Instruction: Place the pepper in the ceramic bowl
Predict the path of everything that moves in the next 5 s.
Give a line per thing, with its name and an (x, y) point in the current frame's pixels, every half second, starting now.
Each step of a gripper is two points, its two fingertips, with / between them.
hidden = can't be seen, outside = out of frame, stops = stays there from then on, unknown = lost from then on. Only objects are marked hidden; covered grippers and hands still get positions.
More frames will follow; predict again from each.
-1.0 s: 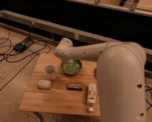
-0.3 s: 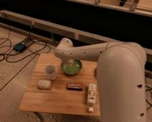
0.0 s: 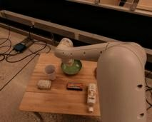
robot's right gripper: (69, 68)/(68, 67) (69, 67)/(68, 67) (71, 64)/(70, 63) (72, 65)/(71, 64) (72, 65)/(71, 65) (74, 66)/(69, 65) (77, 63)/(65, 61) (79, 58)/(66, 56) (90, 61)/(77, 58) (99, 66)/(86, 62) (100, 69)/(87, 65)

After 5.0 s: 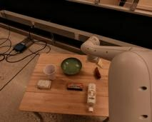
dark red pepper: (98, 73) (98, 73) (98, 73) (98, 73) (97, 73) (94, 69) (91, 64) (87, 63) (82, 64) (80, 66) (78, 67)
robot's right gripper: (100, 69)/(87, 65) (101, 72)/(88, 68) (105, 76)/(92, 71) (102, 77)/(93, 73) (97, 74)/(95, 73) (93, 69)/(92, 68) (89, 63)/(88, 63) (88, 63)/(87, 63) (81, 63)/(80, 63) (79, 66)/(78, 66) (79, 66)/(77, 66)

